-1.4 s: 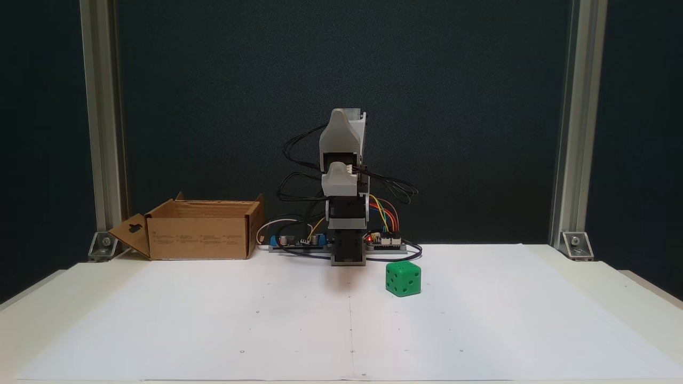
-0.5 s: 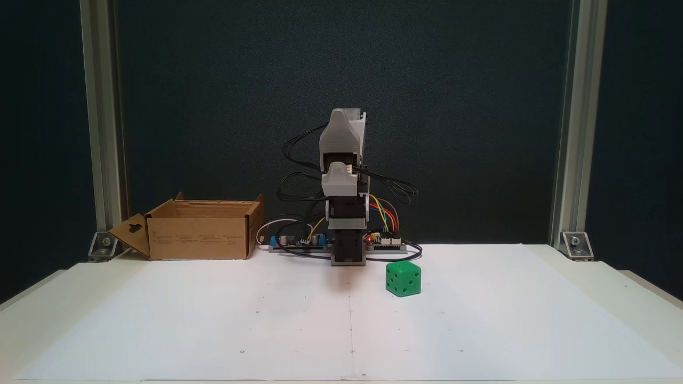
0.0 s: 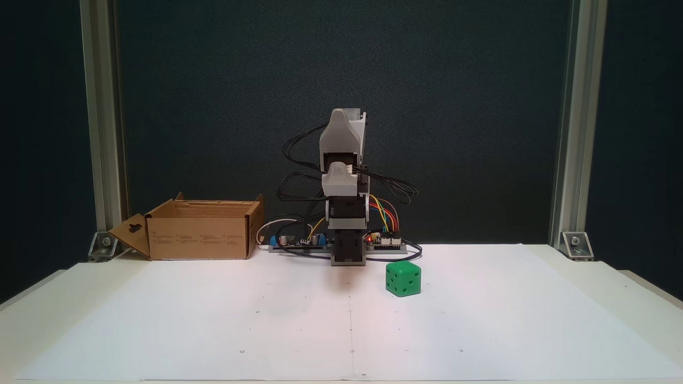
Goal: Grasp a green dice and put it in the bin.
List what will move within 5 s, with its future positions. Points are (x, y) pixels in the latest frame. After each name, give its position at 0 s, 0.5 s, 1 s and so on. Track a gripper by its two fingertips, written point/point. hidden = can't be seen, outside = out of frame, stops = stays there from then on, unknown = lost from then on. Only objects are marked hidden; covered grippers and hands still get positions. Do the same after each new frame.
gripper: (340, 102)/(341, 142) (332, 129)/(333, 169) (323, 134)/(324, 170) (326, 72)/(326, 115) (352, 48)/(354, 105) (354, 154)/(355, 182) (384, 191)/(373, 199) (406, 201)/(387, 204) (405, 207)/(386, 207) (404, 215)/(385, 213) (398, 232)/(380, 225)

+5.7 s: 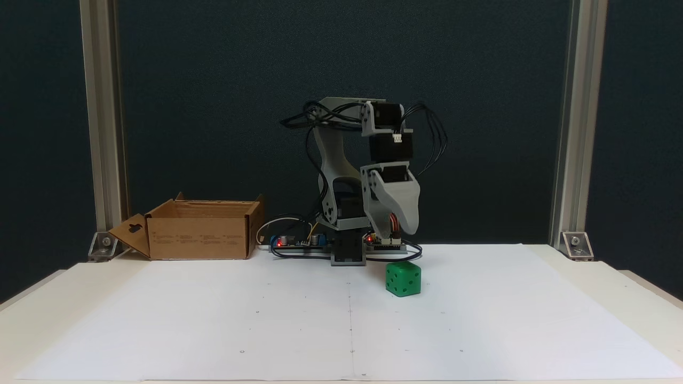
green dice: (403, 278) (403, 278) (403, 278) (403, 278) (403, 278) (403, 278) (403, 278) (403, 278) (403, 278) (401, 269) (396, 252)
gripper: (420, 236)/(397, 236) (415, 249)/(392, 245) (421, 245)/(401, 246) (422, 254)/(402, 253) (426, 265)/(405, 261) (425, 276)/(404, 267) (426, 273)/(405, 262) (421, 278)/(402, 263) (419, 284)/(401, 267) (416, 288)/(401, 273) (413, 288)/(403, 279)

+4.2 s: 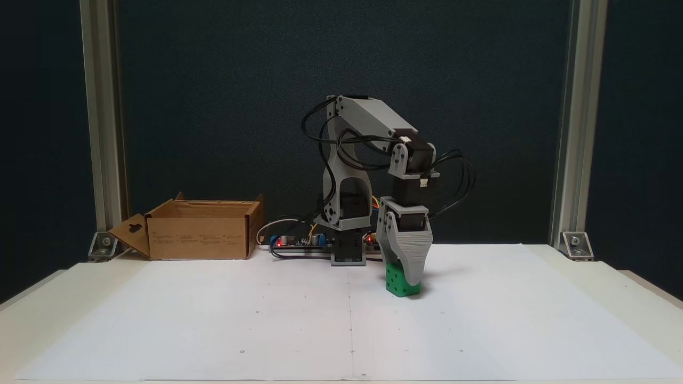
green dice: (403, 278) (399, 262) (394, 246) (374, 219) (296, 179) (232, 168) (216, 200) hidden hidden hidden hidden
gripper: (418, 287)/(400, 269) (417, 291)/(403, 276) (411, 288)/(402, 279) (386, 208)/(386, 210) (247, 165)/(262, 173) (216, 162)/(233, 168) (193, 196)/(209, 201) (173, 175)/(207, 188) (154, 81)/(180, 122) (317, 49)/(312, 101) (361, 121)/(350, 164)

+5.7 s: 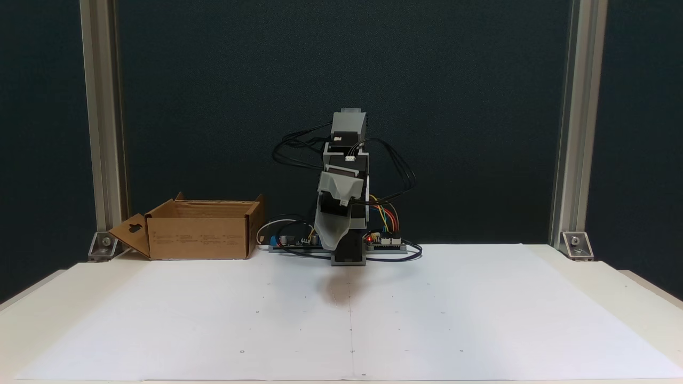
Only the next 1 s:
gripper: (346, 186)/(338, 225) (346, 154)/(336, 201) (347, 124)/(336, 173)

